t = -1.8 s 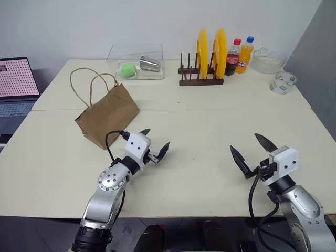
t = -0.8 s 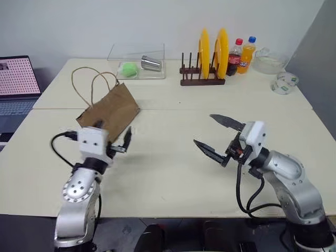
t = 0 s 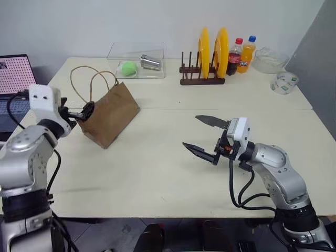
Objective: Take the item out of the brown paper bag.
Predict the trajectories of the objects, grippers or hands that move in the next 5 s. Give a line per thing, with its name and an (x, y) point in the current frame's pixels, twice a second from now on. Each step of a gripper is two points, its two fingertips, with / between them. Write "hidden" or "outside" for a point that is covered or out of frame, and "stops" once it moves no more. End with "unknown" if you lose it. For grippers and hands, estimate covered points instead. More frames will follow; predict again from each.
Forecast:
brown paper bag: (107, 113) (106, 113) (105, 113) (104, 113) (108, 110) (135, 108) (169, 112) (181, 114) (180, 107) (184, 112) (187, 114)
left gripper: (66, 98)/(93, 102) (77, 90)/(101, 94) (77, 74)/(101, 79) (85, 67)/(96, 70) (103, 59)/(105, 61) (143, 56)/(144, 58) (185, 63)/(186, 65) (200, 68)/(201, 70) (199, 62)/(200, 64) (206, 67)/(207, 69) (208, 68)/(209, 71)
right gripper: (195, 117)/(182, 142) (182, 118)/(174, 150) (183, 117)/(175, 149) (184, 118)/(177, 149) (196, 123)/(186, 152) (212, 129)/(198, 154) (228, 135)/(208, 156) (234, 139)/(212, 157) (228, 135)/(207, 155) (225, 135)/(204, 154) (223, 134)/(202, 154)

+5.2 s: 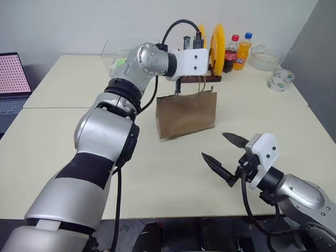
brown paper bag: (186, 112) (187, 110) (188, 108) (189, 109) (188, 112) (188, 112) (185, 112) (185, 112) (184, 111) (185, 108) (188, 104)
left gripper: (207, 66)/(208, 68) (210, 69)/(211, 71) (213, 73)/(214, 76) (215, 77)/(215, 79) (212, 72)/(212, 80) (202, 58)/(206, 86) (174, 78)/(181, 97) (162, 94)/(170, 110) (163, 104)/(168, 114) (167, 101)/(170, 105) (170, 93)/(172, 96)
right gripper: (222, 133)/(202, 152) (221, 134)/(201, 153) (222, 135)/(202, 153) (224, 133)/(203, 151) (227, 129)/(205, 146) (224, 129)/(202, 146) (219, 131)/(200, 151) (214, 132)/(195, 152) (210, 131)/(193, 153) (209, 130)/(191, 153) (209, 132)/(191, 155)

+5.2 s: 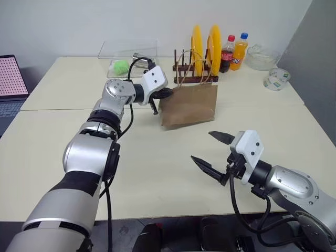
brown paper bag: (188, 103) (188, 102) (186, 104) (184, 106) (184, 107) (185, 107) (187, 118) (197, 133) (202, 138) stops
left gripper: (172, 90)/(173, 92) (172, 89)/(173, 91) (169, 85)/(174, 93) (155, 87)/(165, 102) (153, 100)/(165, 117) (161, 117)/(176, 133) (160, 119)/(174, 136) (164, 125)/(174, 148) (185, 132)/(186, 162) (207, 145)/(202, 173) (218, 149)/(213, 167)
right gripper: (208, 132)/(191, 156) (208, 131)/(190, 154) (206, 130)/(188, 154) (209, 129)/(191, 151) (213, 105)/(199, 122) (217, 67)/(208, 78) (208, 100)/(204, 104) (211, 125)/(209, 138) (224, 143)/(219, 169) (239, 166)/(227, 188) (241, 176)/(226, 197)

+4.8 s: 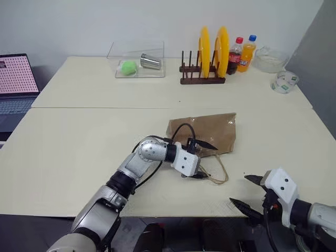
brown paper bag: (202, 138) (201, 137) (201, 131) (202, 130) (202, 126) (201, 124) (202, 122) (203, 123) stops
left gripper: (218, 150)/(211, 175) (218, 149)/(217, 155) (220, 135)/(218, 138) (218, 128)/(216, 132) (217, 115)/(216, 118) (217, 90)/(216, 93) (213, 60)/(214, 63) (222, 75)/(225, 81) (223, 78)/(223, 81) (220, 75)/(221, 79) (218, 68)/(219, 71)
right gripper: (244, 176)/(229, 198) (237, 175)/(222, 197) (227, 166)/(212, 188) (218, 172)/(211, 181) (213, 174)/(211, 176) (214, 174)/(212, 176) (215, 175)/(213, 177) (215, 162)/(206, 175) (220, 144)/(210, 158) (209, 119)/(202, 134) (201, 118)/(198, 138)

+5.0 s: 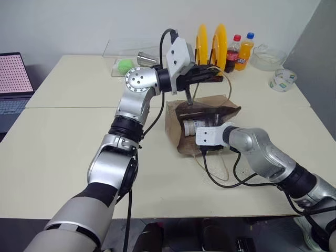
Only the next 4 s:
brown paper bag: (201, 124) (200, 124) (200, 123) (203, 114) (205, 111) (197, 110) (197, 110) (196, 109) (193, 109)
white-lidded mayonnaise jar: (197, 127) (196, 127) (194, 129) (188, 112) (245, 24) (272, 119) (259, 139) (260, 140) (261, 136)
left gripper: (218, 68)/(219, 71) (217, 67)/(219, 70) (205, 69)/(207, 72) (201, 73)/(203, 76) (199, 71)/(200, 74) (198, 71)/(199, 74) (198, 71)/(199, 74) (189, 70)/(191, 74) (164, 74)/(173, 87)
right gripper: (201, 118)/(198, 138) (199, 120)/(197, 135) (197, 121)/(196, 138) (194, 101)/(191, 124) (254, 25)/(225, 48) (275, 113)/(268, 129) (268, 129)/(261, 152) (261, 120)/(244, 143) (219, 111)/(198, 131)

